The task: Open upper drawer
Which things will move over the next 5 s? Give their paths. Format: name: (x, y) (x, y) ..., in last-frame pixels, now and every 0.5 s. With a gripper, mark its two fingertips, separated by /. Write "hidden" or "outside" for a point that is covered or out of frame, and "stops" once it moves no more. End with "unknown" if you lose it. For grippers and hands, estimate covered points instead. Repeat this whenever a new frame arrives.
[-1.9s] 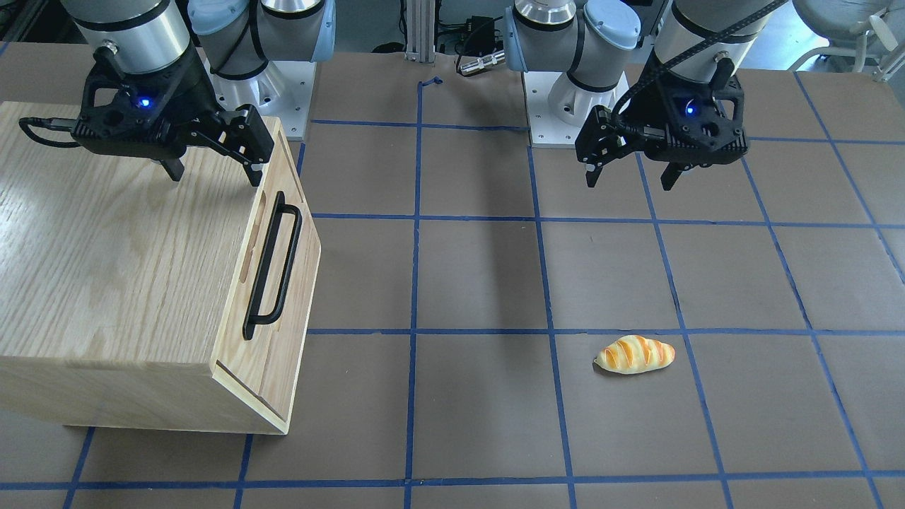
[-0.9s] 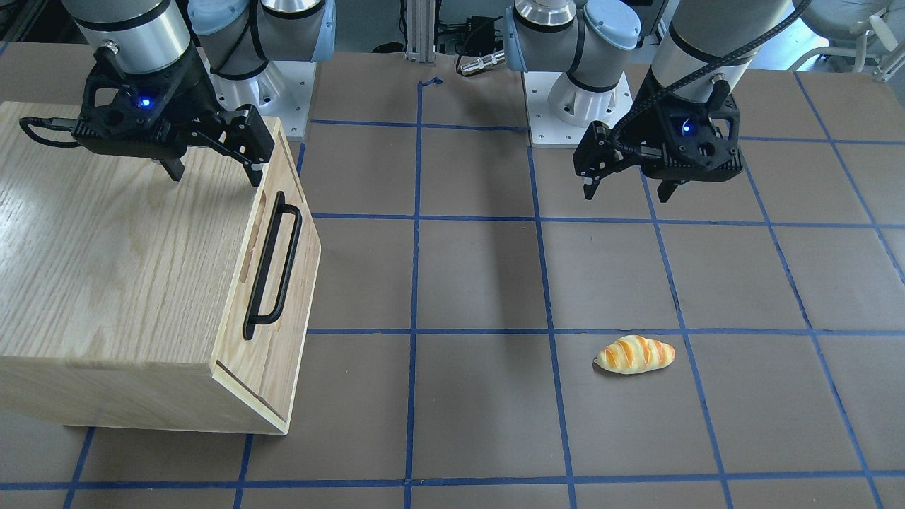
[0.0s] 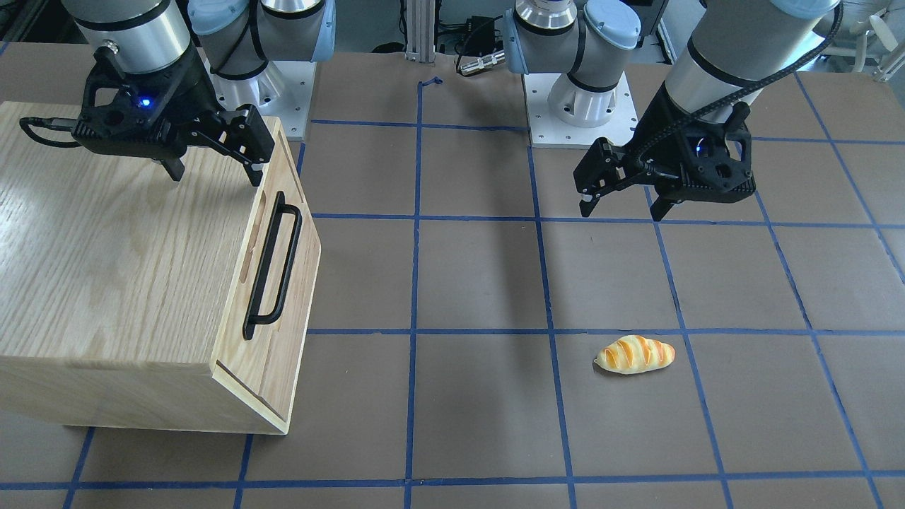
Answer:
robot's left gripper: (650, 214)/(586, 211) (580, 245)/(515, 239) (492, 260)/(427, 250) (436, 268)/(373, 257) (397, 271)/(332, 260) (365, 274)/(301, 262) (350, 269)/(285, 259) (342, 265)/(278, 256) (343, 268)/(279, 260) (345, 272)/(282, 265) (349, 276)/(286, 270)

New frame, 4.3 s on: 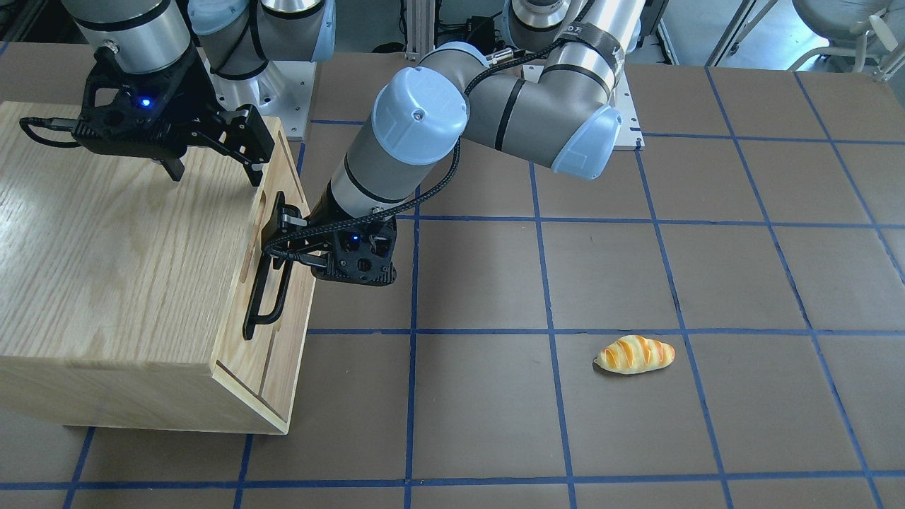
wooden upper drawer with black handle: (175, 264) (179, 264) (183, 264) (185, 264) (190, 265) (197, 266) (211, 267) (227, 267) (246, 268) (265, 269) (281, 269)
robot's left gripper: (344, 271)/(281, 264) (348, 275)/(284, 268) (354, 281)/(291, 274) (357, 281)/(293, 275) (363, 284)/(298, 278) (372, 286)/(307, 281) (385, 287)/(320, 281) (402, 293)/(337, 289) (421, 300)/(357, 296) (438, 300)/(374, 296) (460, 301)/(395, 296)

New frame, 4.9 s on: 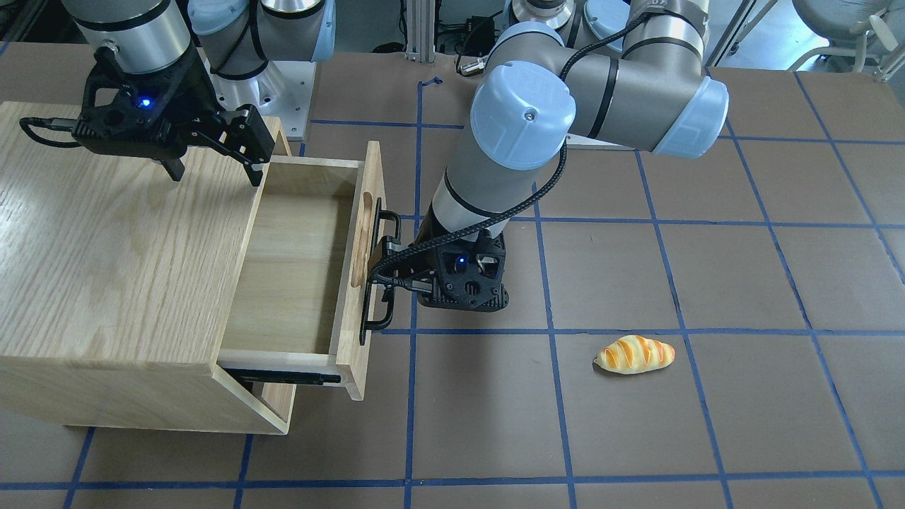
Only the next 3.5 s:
wooden upper drawer with black handle: (277, 269) (290, 269) (300, 269) stops
robot's left gripper: (453, 301)/(389, 296) (469, 301)/(405, 296) (481, 304)/(416, 299) (495, 301)/(431, 295) (503, 299)/(438, 292) (575, 285)/(504, 278) (662, 250)/(589, 249) (674, 223)/(603, 222)

